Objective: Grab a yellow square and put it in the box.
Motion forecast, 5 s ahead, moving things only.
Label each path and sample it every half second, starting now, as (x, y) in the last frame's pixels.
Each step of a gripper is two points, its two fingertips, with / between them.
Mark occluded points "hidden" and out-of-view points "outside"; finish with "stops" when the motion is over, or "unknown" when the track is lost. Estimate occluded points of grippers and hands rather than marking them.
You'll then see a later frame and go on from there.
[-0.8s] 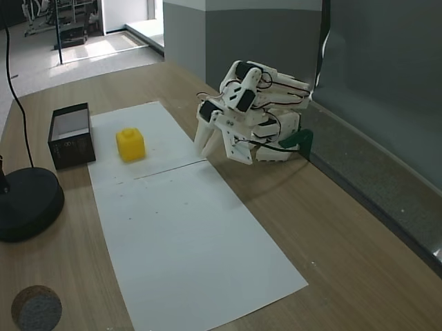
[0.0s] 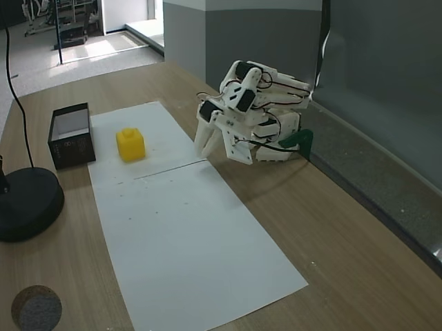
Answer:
yellow cube block: (131, 145) (131, 145) (131, 145) (131, 145) (131, 145) (131, 145) (134, 145) (106, 105) (75, 85) (74, 105) (78, 125)
gripper: (201, 158)/(201, 158) (201, 158)/(201, 158) (201, 158)/(201, 158) (185, 144)/(183, 142) (169, 97)/(144, 75) (150, 124)/(117, 125) (146, 140)/(122, 144) (118, 114)/(103, 112) (78, 57)/(67, 47) (79, 107)/(67, 100) (83, 107)/(72, 100)

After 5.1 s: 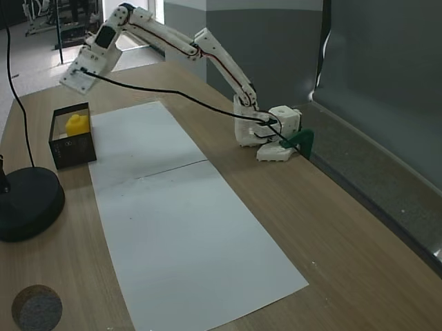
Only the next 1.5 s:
gripper: (82, 95)/(76, 91) (137, 9)/(136, 7) (194, 52)/(194, 52) (178, 94)/(178, 94)

